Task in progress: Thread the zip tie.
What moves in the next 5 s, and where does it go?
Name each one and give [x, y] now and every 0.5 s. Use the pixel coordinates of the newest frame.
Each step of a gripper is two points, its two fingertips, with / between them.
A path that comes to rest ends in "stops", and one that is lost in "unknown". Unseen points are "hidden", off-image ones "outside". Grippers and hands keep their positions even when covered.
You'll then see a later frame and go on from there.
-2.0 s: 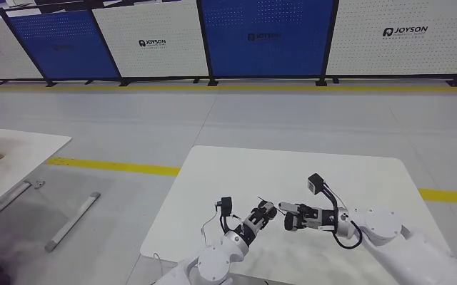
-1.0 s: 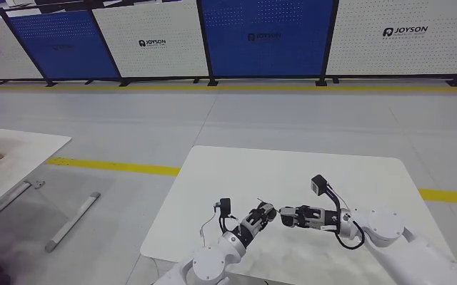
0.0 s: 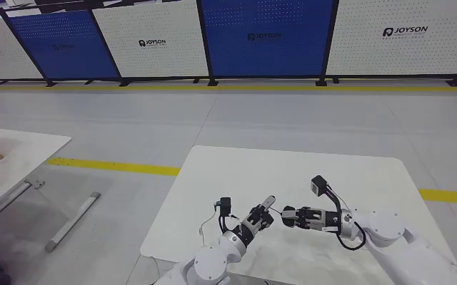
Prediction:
robot's left gripper: [268, 212]/[274, 195] [266, 217]/[268, 193] [267, 221]/[268, 196] [267, 221]/[268, 196] [272, 222]/[271, 196] [274, 219]/[275, 199] [277, 209]/[277, 209] [278, 213]/[278, 206] [278, 209]/[278, 209] [271, 206]/[271, 206] [270, 206]/[270, 206]
robot's right gripper: [280, 215]/[280, 215] [284, 220]/[284, 220] [286, 221]/[286, 222] [284, 221]/[284, 222] [284, 221]/[284, 222] [284, 221]/[284, 222] [284, 221]/[284, 222] [284, 221]/[284, 222] [284, 221]/[284, 222] [296, 211]/[294, 221] [314, 204]/[303, 221]

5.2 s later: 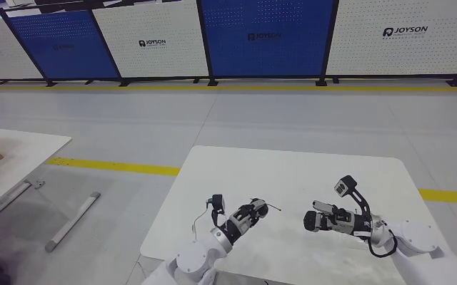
black zip tie: [266, 203] [259, 195] [254, 190] [258, 197] [261, 203] [261, 209] [260, 212] [258, 199] stops
robot's left gripper: [265, 199]/[265, 199] [251, 188]/[251, 187] [246, 181]/[245, 181] [249, 188]/[249, 188] [266, 202]/[266, 201] [261, 205]/[261, 205] [261, 207]/[261, 207] [257, 194]/[256, 194] stops

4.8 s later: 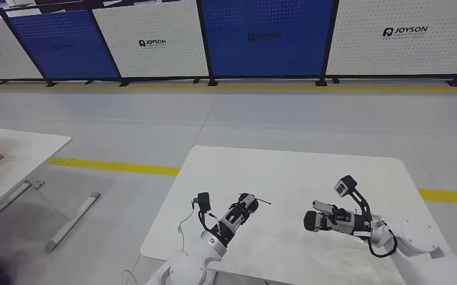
black zip tie: [255, 198] [257, 203] [258, 207] stops
robot's left gripper: [254, 193]/[254, 193] [255, 195]/[255, 195] [258, 202]/[258, 202] stops
robot's right gripper: [314, 204]/[303, 221] [314, 204]/[303, 221] [314, 204]/[303, 221] [332, 217]/[338, 226] [332, 215]/[340, 224] [348, 230]/[366, 228] [353, 225]/[372, 224] [347, 232]/[371, 228] [351, 219]/[383, 225] [352, 218]/[390, 228] [342, 212]/[380, 223]

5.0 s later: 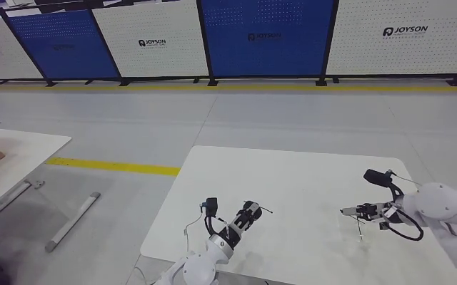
robot's right gripper: [342, 212]/[380, 223] [338, 214]/[377, 223] [342, 217]/[369, 225] [349, 222]/[367, 227] [348, 222]/[366, 226] [351, 224]/[362, 226] [356, 225]/[358, 225] [357, 222]/[357, 222] [359, 225]/[360, 225] [355, 225]/[360, 225] [354, 225]/[361, 226]

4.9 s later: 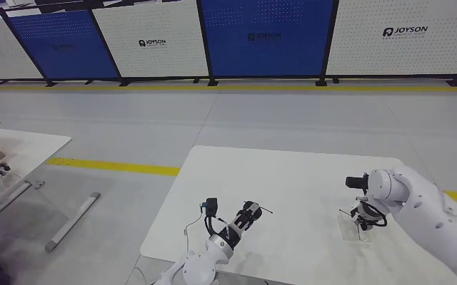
black zip tie: [358, 224] [358, 224] [358, 222] [358, 221] [358, 221] [358, 220] [356, 214] [349, 205] [347, 202] [341, 209] [338, 211]
robot's right gripper: [355, 225]/[361, 225] [353, 224]/[360, 225] [357, 224]/[357, 224] [354, 222]/[355, 222] [358, 220]/[359, 220] [358, 220]/[359, 220] [355, 213]/[356, 214] [348, 204]/[348, 204] [345, 200]/[345, 200] [337, 209]/[337, 209] [338, 209]/[338, 209]

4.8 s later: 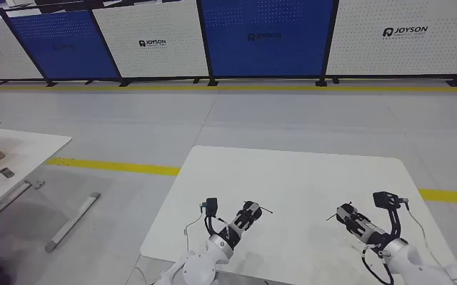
black zip tie: [258, 207] [258, 207] [260, 207] [267, 209] [274, 212] [272, 208] stops
black zip tie: [339, 212] [337, 211] [334, 211] [324, 214] [313, 216] [313, 216] [312, 221] [313, 218] [308, 216] [305, 215] [303, 216]
robot's left gripper: [258, 202]/[258, 202] [258, 202]/[258, 202] [260, 201]/[260, 201] [275, 208]/[275, 208] [275, 208]/[275, 208] [273, 204]/[273, 204] stops
robot's right gripper: [337, 209]/[337, 209] [340, 207]/[340, 207] [334, 207]/[334, 207] [334, 207]/[334, 207] [311, 213]/[312, 213] [311, 213]/[312, 213] [309, 217]/[309, 217] [310, 215]/[310, 215] [305, 214]/[305, 214] [302, 211]/[303, 212] [300, 211]/[301, 211]

